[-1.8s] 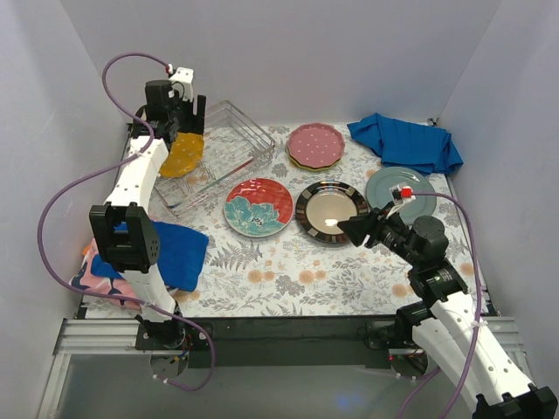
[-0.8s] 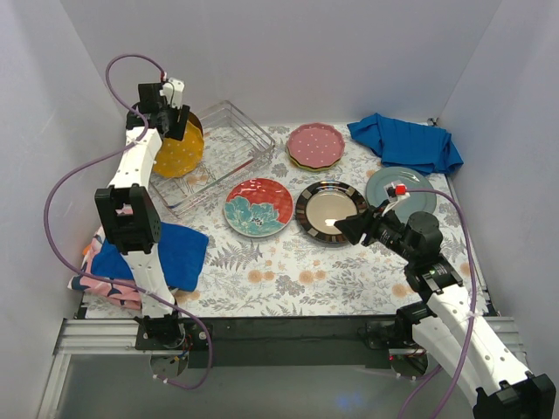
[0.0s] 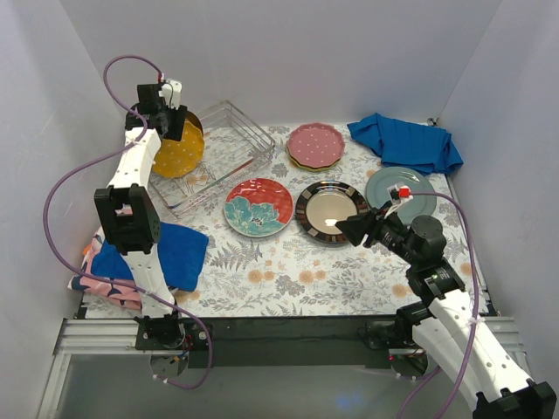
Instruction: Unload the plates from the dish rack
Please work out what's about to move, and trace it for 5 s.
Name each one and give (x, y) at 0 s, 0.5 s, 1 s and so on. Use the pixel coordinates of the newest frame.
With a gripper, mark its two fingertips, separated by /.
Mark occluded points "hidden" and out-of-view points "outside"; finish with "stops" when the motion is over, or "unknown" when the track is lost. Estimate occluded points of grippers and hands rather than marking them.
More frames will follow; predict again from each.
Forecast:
robot's left gripper: (159, 129)/(178, 134) (169, 133)/(187, 139) (168, 132)/(183, 138) (170, 131)/(178, 136) (173, 129)/(179, 134) (179, 129)/(185, 136) (182, 129)/(185, 133) (182, 127)/(185, 132) (180, 127)/(183, 131) stops

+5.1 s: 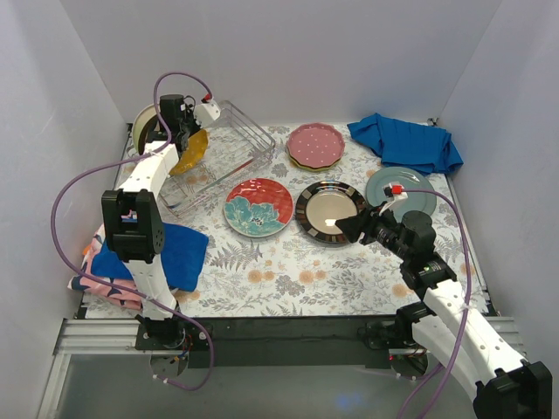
yellow dotted plate: (184, 150) (187, 148) (191, 145) (194, 142) (200, 140) (205, 139) (207, 137) (209, 135) (213, 132) (213, 133) (218, 142)
robot's left gripper: (177, 123)/(180, 126) (176, 123)/(178, 126) (176, 118)/(178, 121) (176, 115)/(179, 118) (183, 117)/(185, 119) (186, 116)/(189, 118) (186, 114)/(189, 116) (191, 113)/(194, 115) (192, 110)/(195, 112) (202, 103)/(204, 105) (196, 84)/(198, 85)
robot's right gripper: (336, 220)/(347, 217) (336, 219)/(347, 216) (336, 219)/(347, 216) (336, 216)/(346, 213) (335, 216)/(345, 214) (334, 214)/(344, 212) (332, 210)/(342, 209) (330, 210)/(340, 208) (330, 209)/(340, 207) (324, 178)/(333, 177) (314, 170)/(323, 169)

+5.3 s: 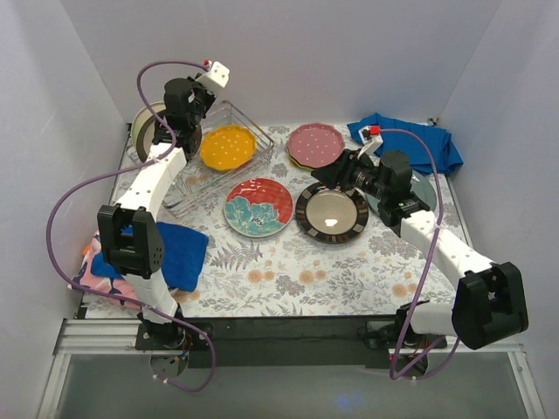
robot's left gripper: (198, 88)/(200, 90) (219, 124)/(232, 132) (237, 146)/(246, 153) (245, 144)/(255, 148) (249, 152)/(258, 155) (252, 151)/(257, 153) (251, 149)/(256, 151) (250, 150)/(257, 154) (251, 153)/(254, 155) stops

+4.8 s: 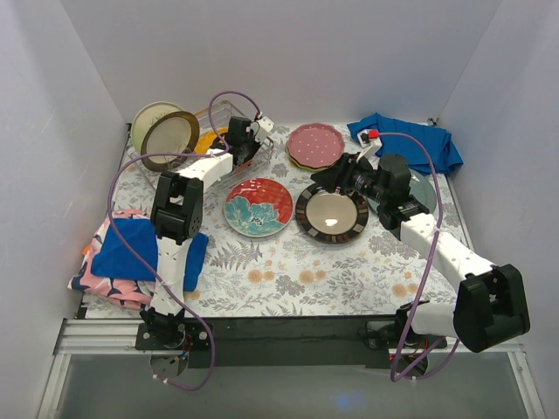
robot's right gripper: (312, 175)/(321, 173) (312, 174)/(322, 173) (312, 175)/(321, 173) (306, 179)/(315, 179) (292, 164)/(300, 167) (271, 146)/(278, 151) (263, 152)/(269, 157) (264, 151)/(265, 151) (262, 152)/(266, 155) stops

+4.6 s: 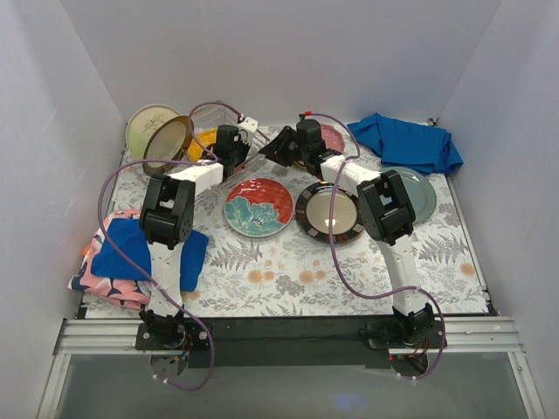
robot's left gripper: (240, 155)/(243, 156) (239, 151)/(242, 152) (239, 149)/(241, 151) (238, 148)/(240, 149) (238, 146)/(240, 148) (236, 145)/(238, 146) (234, 138)/(236, 139) (232, 133)/(235, 134) (231, 131)/(234, 132) (234, 128)/(237, 130) (243, 140)/(250, 143)

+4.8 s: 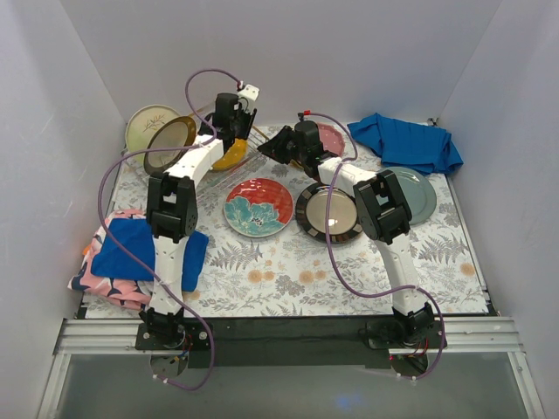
yellow dotted plate: (222, 150) (220, 150) (218, 150) (216, 148) (215, 146) (214, 146) (214, 146) (213, 145) (211, 142) (209, 141) hidden
robot's left gripper: (240, 125)/(248, 129) (243, 150)/(250, 152) (244, 147)/(248, 148) (243, 146)/(248, 148) (243, 146)/(245, 147) (242, 149)/(245, 150) (242, 147)/(244, 148) (241, 144)/(243, 145) (240, 140)/(242, 141) (238, 137)/(240, 139) (235, 133)/(237, 134)

